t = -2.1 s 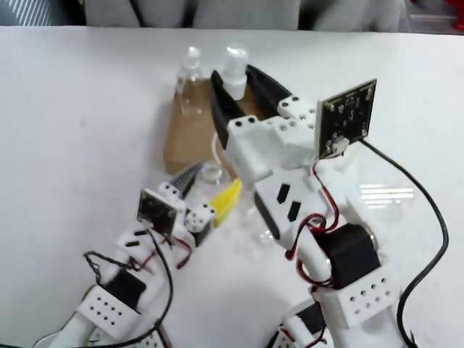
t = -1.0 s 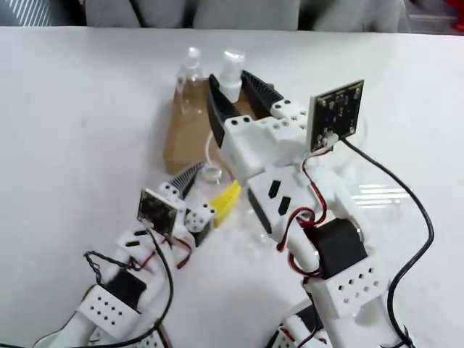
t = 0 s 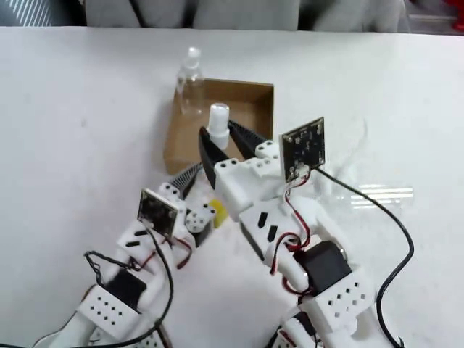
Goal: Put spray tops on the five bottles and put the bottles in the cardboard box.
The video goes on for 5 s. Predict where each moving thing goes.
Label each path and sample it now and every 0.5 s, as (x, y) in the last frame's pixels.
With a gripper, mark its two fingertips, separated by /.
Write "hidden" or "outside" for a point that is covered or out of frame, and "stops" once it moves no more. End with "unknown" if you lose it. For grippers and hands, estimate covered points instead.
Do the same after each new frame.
white spray top: (218, 131) (220, 146) (220, 159) (213, 161) (212, 160) (211, 161) (210, 161) (211, 162) hidden hidden (213, 162)
right gripper: (202, 128)/(229, 121) (203, 145)/(230, 139) (203, 160)/(233, 152) (196, 166)/(239, 144) (202, 154)/(248, 130) (246, 127)/(254, 125) (230, 116)/(236, 115) (207, 87)/(213, 85) (207, 116)/(213, 113) (208, 130)/(214, 128) (225, 94)/(232, 89)

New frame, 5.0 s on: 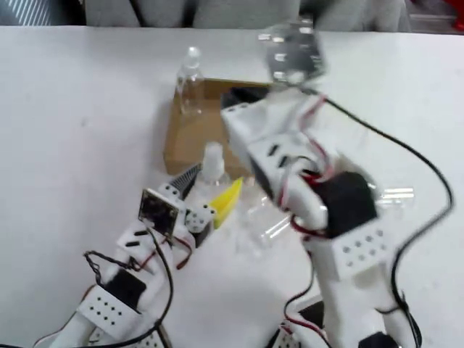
white spray top: (213, 162) (189, 147) (159, 128) (154, 105) (165, 80) (173, 81) (178, 84) (181, 83) stops
clear plastic bottle: (212, 190) (194, 172) (167, 145) (162, 124) (170, 105) (177, 106) (182, 109) stops
left gripper: (202, 163)/(242, 178) (178, 147)/(224, 155) (142, 126)/(197, 124) (137, 107)/(189, 102) (154, 87)/(195, 88) (163, 87)/(200, 88) (169, 87)/(204, 88) (172, 87)/(205, 87) (173, 86)/(206, 87) (173, 88)/(208, 90) (173, 91)/(214, 98)
right gripper: (225, 94)/(232, 89) (262, 142)/(268, 138) (283, 163)/(289, 162) (291, 172)/(297, 173) stops

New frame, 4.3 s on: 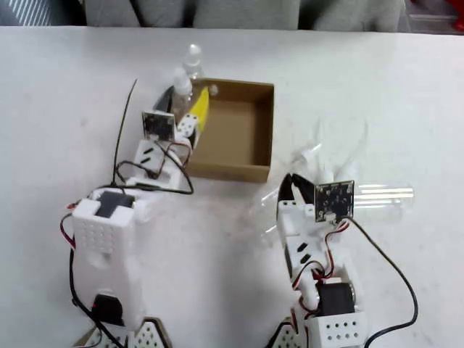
left gripper: (173, 86)/(206, 87) (173, 90)/(212, 95) (173, 94)/(218, 102) (172, 97)/(222, 109) (164, 101)/(217, 112) (158, 117)/(207, 126) (154, 149)/(188, 155) (150, 181)/(169, 184) (146, 200)/(158, 202) (144, 210)/(154, 211) (141, 217)/(150, 219)
right gripper: (289, 173)/(294, 174) (289, 173)/(294, 174) (289, 173)/(294, 174) (289, 173)/(294, 174) (289, 173)/(294, 174) (297, 175)/(303, 176) (318, 180)/(323, 181) (338, 184)/(344, 186) (338, 191)/(345, 192) (324, 198)/(333, 199) (312, 205)/(326, 205)

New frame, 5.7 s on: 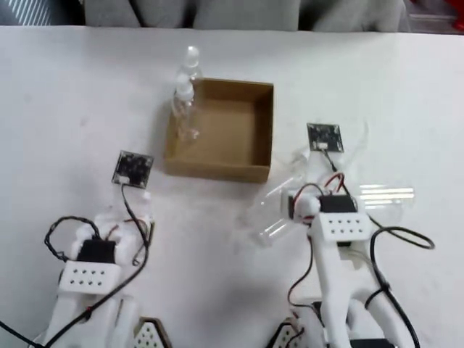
clear plastic bottle: (283, 224) (289, 225) (287, 226) (284, 227) (281, 225) (259, 215) (230, 209) (219, 216) (216, 219) stops
clear plastic bottle: (275, 197) (275, 197) (274, 197) (273, 197) (273, 196) (277, 191) stops
left gripper: (141, 219)/(150, 220) (141, 219)/(150, 220) (141, 219)/(150, 220) (141, 219)/(150, 220) (141, 219)/(150, 220) (141, 219)/(150, 220) (141, 219)/(150, 220) (141, 219)/(150, 220) (141, 219)/(150, 220) (140, 218)/(149, 219) (142, 208)/(152, 209)
right gripper: (298, 204)/(330, 207) (282, 211)/(315, 207) (277, 214)/(308, 208) (272, 217)/(301, 209) (267, 216)/(294, 207) (243, 206)/(273, 199) (211, 205)/(240, 193) (202, 212)/(232, 203) (198, 214)/(234, 207) (220, 211)/(261, 202) (296, 210)/(329, 206)

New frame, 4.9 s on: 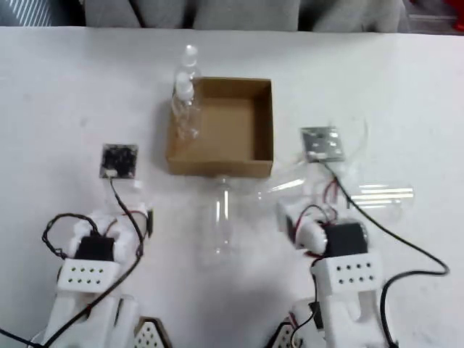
clear plastic bottle: (217, 220) (217, 220) (217, 220) (217, 220) (217, 220) (217, 220) (217, 220) (217, 220) (216, 221) (215, 221) (204, 222)
left gripper: (135, 212)/(144, 213) (171, 191)/(181, 192) (199, 182)/(212, 184) (210, 195)/(233, 197) (204, 195)/(248, 198) (204, 193)/(243, 196) (200, 190)/(246, 193) (201, 191)/(244, 195) (203, 192)/(243, 196) (203, 192)/(242, 196) (201, 197)/(233, 203)
right gripper: (290, 210)/(326, 205) (322, 212)/(343, 211) (343, 214)/(353, 215) (342, 214)/(350, 215) (340, 214)/(347, 215) (339, 214)/(347, 215) (339, 214)/(346, 215) (336, 215)/(344, 216) stops

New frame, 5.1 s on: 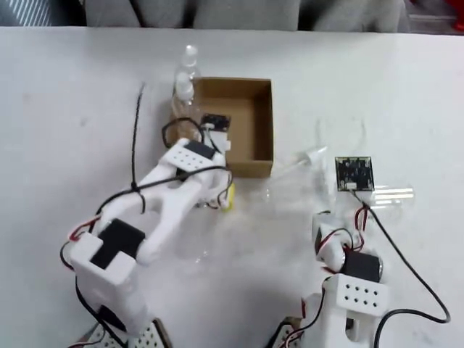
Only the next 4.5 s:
clear plastic bottle: (201, 222) (185, 225) (163, 233) (157, 234) (156, 238) (155, 241) (156, 242) (159, 241) (162, 240) (170, 239)
left gripper: (201, 198)/(231, 205) (185, 204)/(216, 211) (159, 210)/(193, 215) (150, 212)/(187, 215) (148, 214)/(185, 218) (146, 217)/(184, 221) (146, 220)/(185, 223) (147, 222)/(187, 225) (148, 222)/(191, 225) (144, 216)/(199, 219)

